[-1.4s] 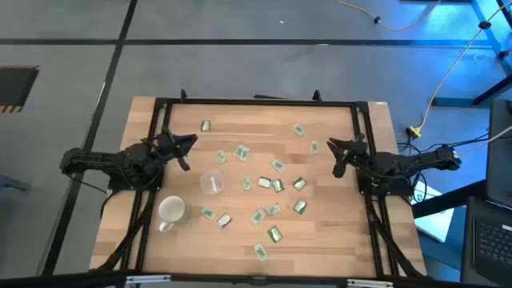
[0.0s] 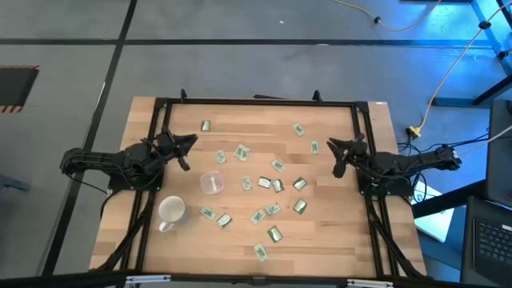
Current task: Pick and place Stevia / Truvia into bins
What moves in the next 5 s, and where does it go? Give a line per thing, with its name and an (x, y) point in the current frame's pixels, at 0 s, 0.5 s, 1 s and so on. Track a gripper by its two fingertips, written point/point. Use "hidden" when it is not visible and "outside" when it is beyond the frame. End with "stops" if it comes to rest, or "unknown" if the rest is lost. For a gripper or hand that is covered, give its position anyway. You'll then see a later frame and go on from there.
robot's left gripper: (197, 136)/(198, 137) (197, 136)/(198, 137) (197, 136)/(198, 137) (197, 136)/(198, 137) (197, 135)/(198, 137) (197, 136)/(198, 138) (203, 145)/(204, 151) (213, 143)/(215, 148) (219, 149)/(219, 155) (220, 151)/(218, 155) (219, 155)/(218, 159)

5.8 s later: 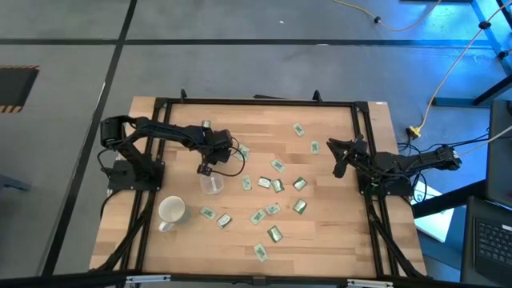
green sweetener packet: hidden hidden hidden (225, 153) hidden hidden hidden hidden hidden hidden (213, 183)
robot's left gripper: (217, 160)/(217, 161) (217, 158)/(217, 161) (215, 158)/(215, 161) (216, 157)/(216, 157) (222, 161)/(222, 161) (216, 181)/(216, 181) (213, 181)/(213, 181) (211, 177)/(211, 180) (223, 187)/(221, 192) (223, 208)/(220, 212) (215, 214)/(213, 218)

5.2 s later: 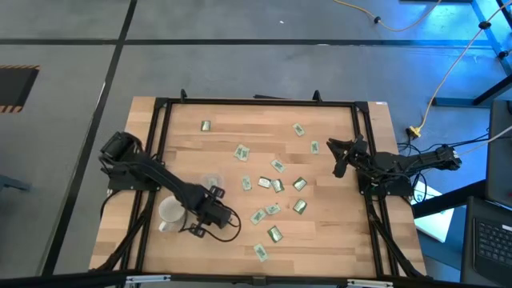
dark green and white sweetener packet: hidden hidden (224, 220) (224, 220) (224, 220) (224, 220) (224, 220) (224, 220) hidden hidden (214, 186)
robot's left gripper: (214, 213)/(212, 217) (210, 215)/(210, 217) (212, 207)/(212, 207) (216, 182)/(215, 182) (216, 183)/(216, 183) (214, 181)/(214, 184) (231, 201)/(229, 206) (226, 216)/(224, 220) (223, 219)/(223, 219) (216, 194)/(216, 195) (208, 180)/(208, 180)

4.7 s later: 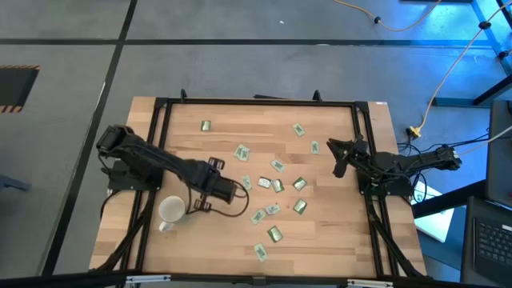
green sweetener packet: (246, 183) (246, 183) (246, 183) (246, 183) (247, 184) (247, 185) hidden hidden hidden (213, 182) (213, 182)
robot's left gripper: (215, 185)/(214, 185) (209, 179)/(209, 179) (213, 175)/(212, 179) (243, 178)/(242, 184) (246, 181)/(245, 184) (244, 184)/(244, 185) (235, 178)/(235, 178) (214, 183)/(214, 183) (212, 178)/(212, 181) (214, 144)/(215, 148) (209, 129)/(211, 131)

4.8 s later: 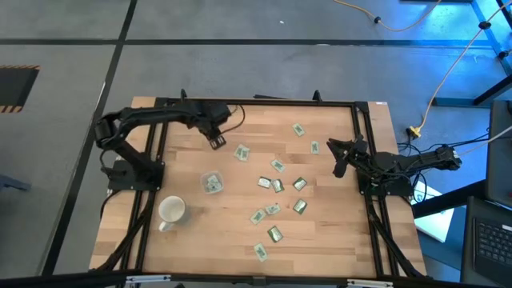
robot's left gripper: (212, 130)/(214, 134) (207, 128)/(210, 130) (203, 129)/(206, 131) (204, 131)/(204, 131) (204, 131)/(204, 131) (212, 135)/(212, 135) (218, 175)/(218, 175) (213, 184)/(213, 184) (213, 180)/(213, 183) (237, 162)/(237, 165) (235, 153)/(236, 156)

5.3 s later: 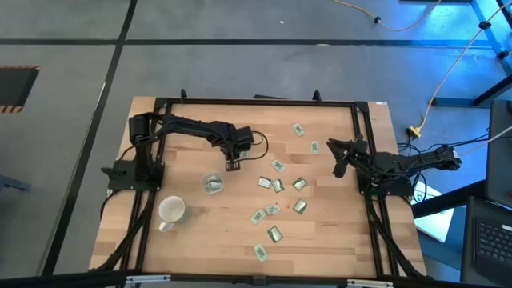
green sweetener packet: hidden (242, 150) (241, 151) (241, 151) (240, 151) (234, 149) hidden (219, 186) (217, 185) stops
robot's left gripper: (234, 152)/(235, 155) (235, 151)/(235, 154) (237, 151)/(238, 154) (236, 153)/(236, 155) (234, 154)/(234, 154) (226, 152)/(226, 152) (216, 179)/(216, 179) (212, 185)/(212, 185) (210, 183)/(210, 184) (222, 170)/(222, 174) (242, 156)/(242, 159)

